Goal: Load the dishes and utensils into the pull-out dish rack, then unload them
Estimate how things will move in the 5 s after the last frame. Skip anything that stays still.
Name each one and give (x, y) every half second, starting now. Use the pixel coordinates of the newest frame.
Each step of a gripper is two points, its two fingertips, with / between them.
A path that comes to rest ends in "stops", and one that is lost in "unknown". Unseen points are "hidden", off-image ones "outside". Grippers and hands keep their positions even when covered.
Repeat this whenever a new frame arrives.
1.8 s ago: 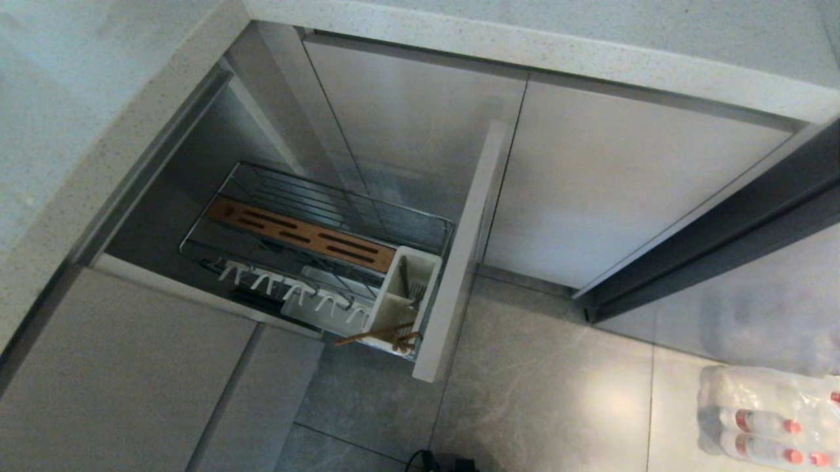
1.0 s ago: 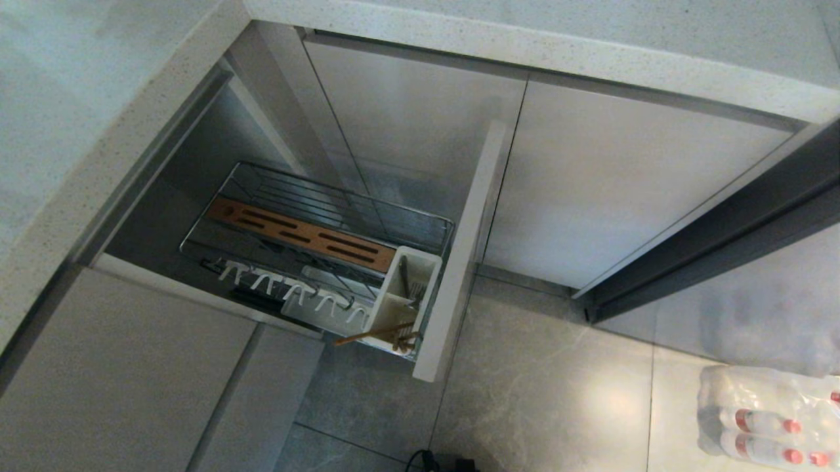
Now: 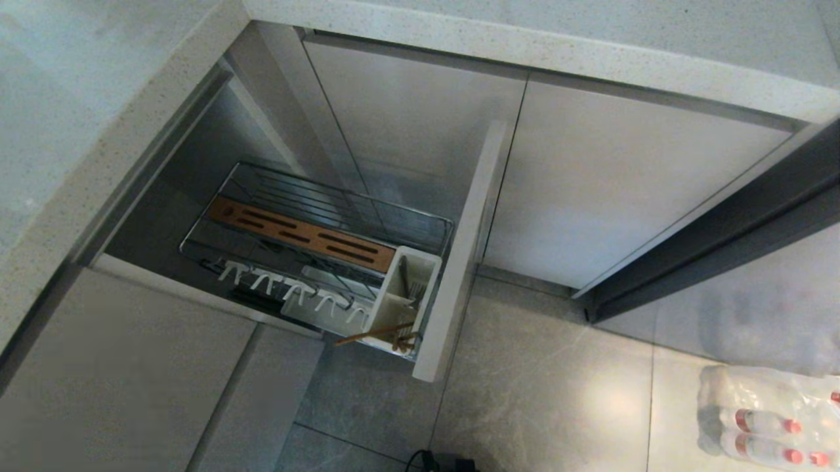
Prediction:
robot's left gripper: outside outside outside outside outside outside outside outside (8, 56)/(9, 54) (156, 192)/(158, 191) (261, 277)/(262, 276)

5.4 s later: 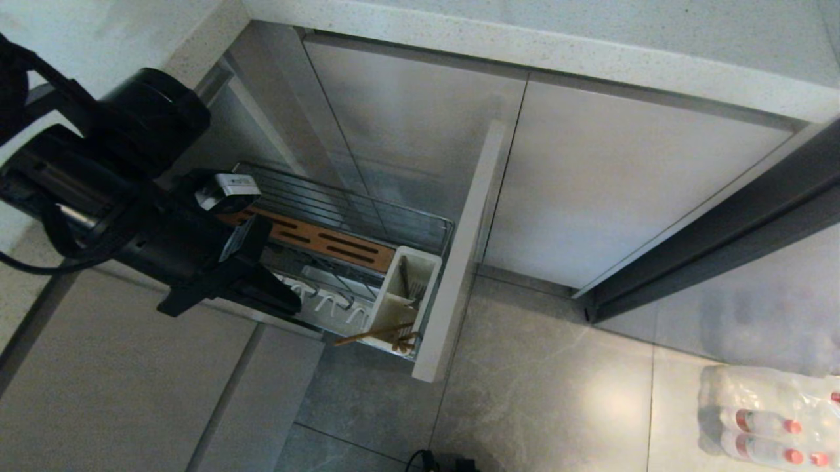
wooden chopstick: (375, 333) (375, 333) (375, 333) (375, 333) (375, 333) (375, 333) (375, 333) (368, 334) (366, 334) (339, 305) (308, 271)
robot's left gripper: (293, 308)/(295, 307) (324, 331)/(325, 331) (325, 349)/(344, 344) (318, 358)/(366, 344) (320, 366)/(378, 348) (320, 376)/(382, 356) (329, 377)/(375, 362) (351, 371)/(357, 368) (352, 372)/(358, 370) (337, 358)/(343, 356) (305, 335)/(312, 333)

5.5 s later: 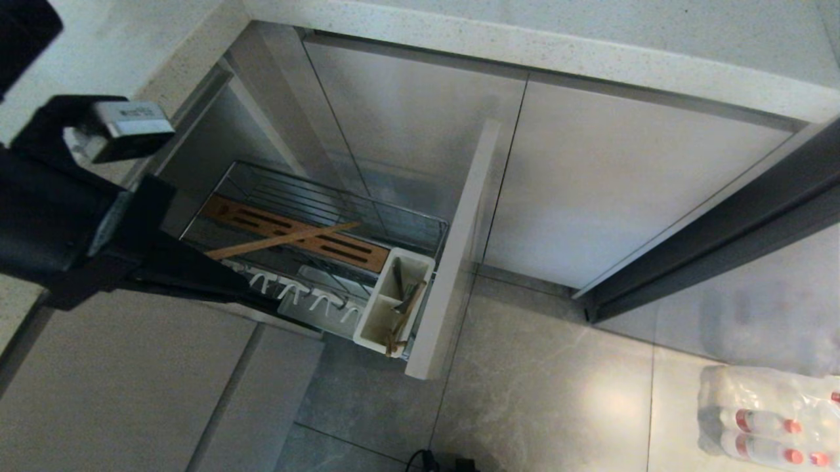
robot's left gripper: (234, 290)/(241, 288) (46, 200)/(48, 195) outside outside outside outside outside outside outside outside outside

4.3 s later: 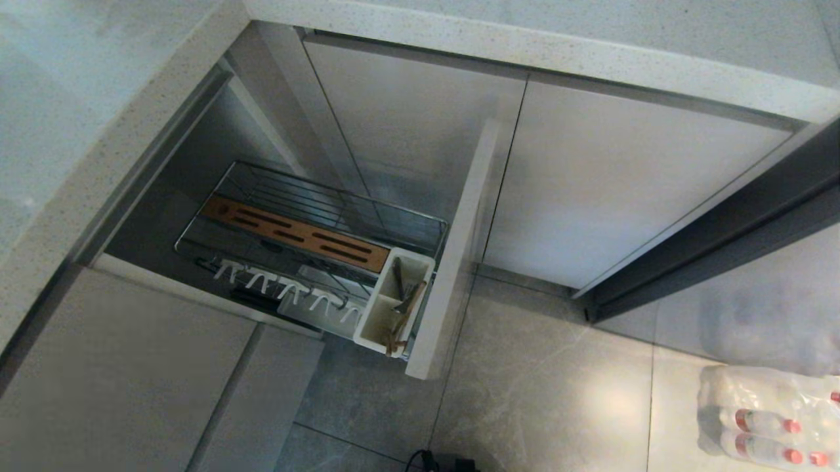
robot's left gripper: outside outside outside outside outside outside outside outside outside (241, 69)/(239, 66) (392, 157)/(393, 156)

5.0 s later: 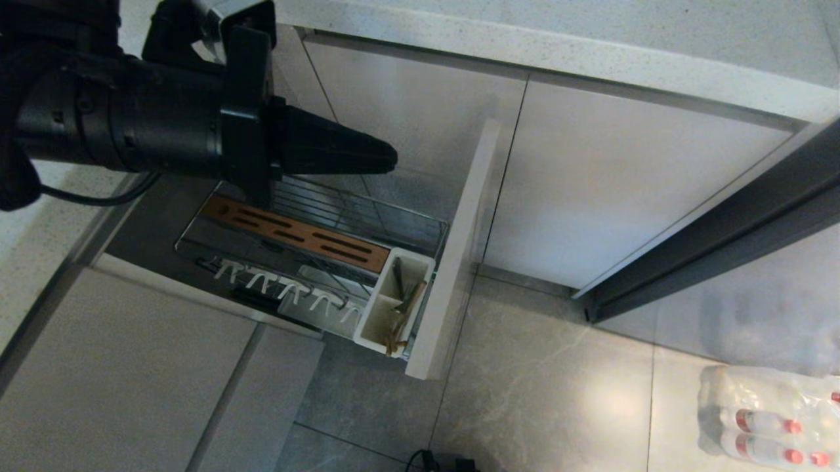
pull-out wire rack drawer: (358, 256) (358, 256) (358, 256) (358, 256) (358, 256) (350, 254) (332, 249) (321, 247) (297, 240) (274, 235) (248, 228)
robot's left gripper: (392, 157)/(393, 156) (444, 188)/(445, 187) (496, 220)/(498, 219) (508, 258)/(510, 257) (496, 256)/(498, 256) (477, 244)/(478, 243) (458, 234)/(460, 233) (431, 218)/(433, 218) (396, 205)/(398, 204) (361, 193)/(362, 193) (323, 180)/(324, 179)

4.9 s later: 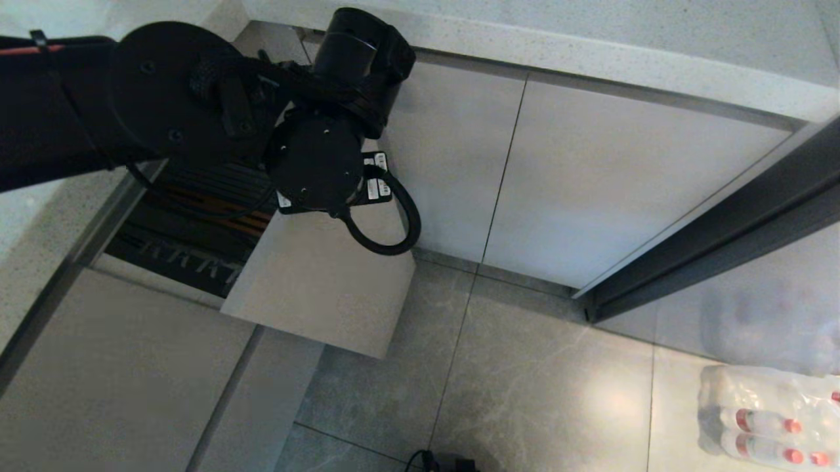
pull-out wire rack drawer: (257, 231) (228, 222) (212, 217) (197, 212) stops
robot's left gripper: (334, 183)/(336, 183) (291, 171)/(293, 171) (253, 159)/(255, 159) (230, 153)/(232, 153) (229, 153)/(231, 153) (241, 155)/(243, 155) (280, 156)/(281, 156) (252, 111)/(254, 111) outside outside outside

